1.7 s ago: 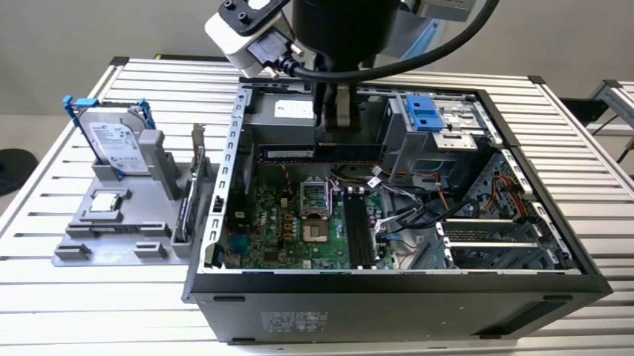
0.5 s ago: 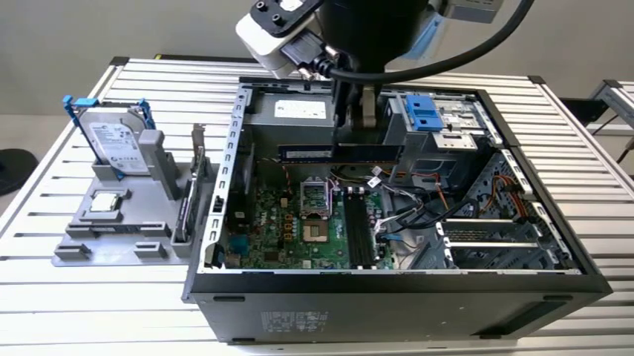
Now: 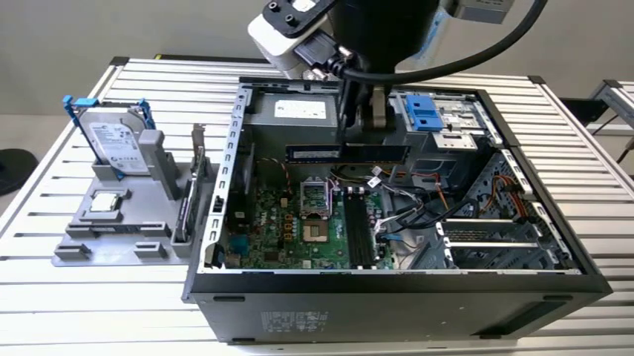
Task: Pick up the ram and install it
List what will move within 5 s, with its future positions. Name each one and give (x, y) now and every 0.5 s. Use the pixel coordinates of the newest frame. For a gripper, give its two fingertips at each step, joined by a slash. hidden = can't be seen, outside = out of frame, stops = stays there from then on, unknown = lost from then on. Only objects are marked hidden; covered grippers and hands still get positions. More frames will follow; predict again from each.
RAM stick: (348, 154) (354, 154) (360, 154) (366, 154) (370, 154) (374, 155) (378, 155) (383, 155) (386, 155) stops
gripper: (349, 153)/(349, 153) (355, 154)/(355, 154) (362, 154)/(362, 154) (368, 154)/(368, 154) (374, 154)/(374, 154) (379, 154)/(379, 154) (382, 154)/(382, 154) (386, 154)/(386, 154) stops

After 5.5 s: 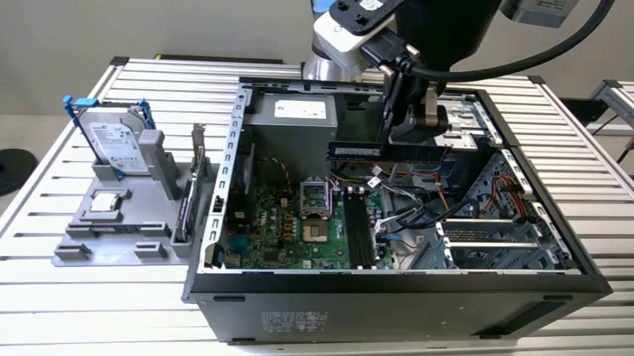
RAM stick: (388, 153) (387, 149) (386, 144) (385, 139) (384, 135) stops
gripper: (389, 152)/(389, 152) (388, 149)/(388, 149) (386, 144)/(386, 144) (385, 138)/(385, 138) (384, 134)/(384, 134) stops

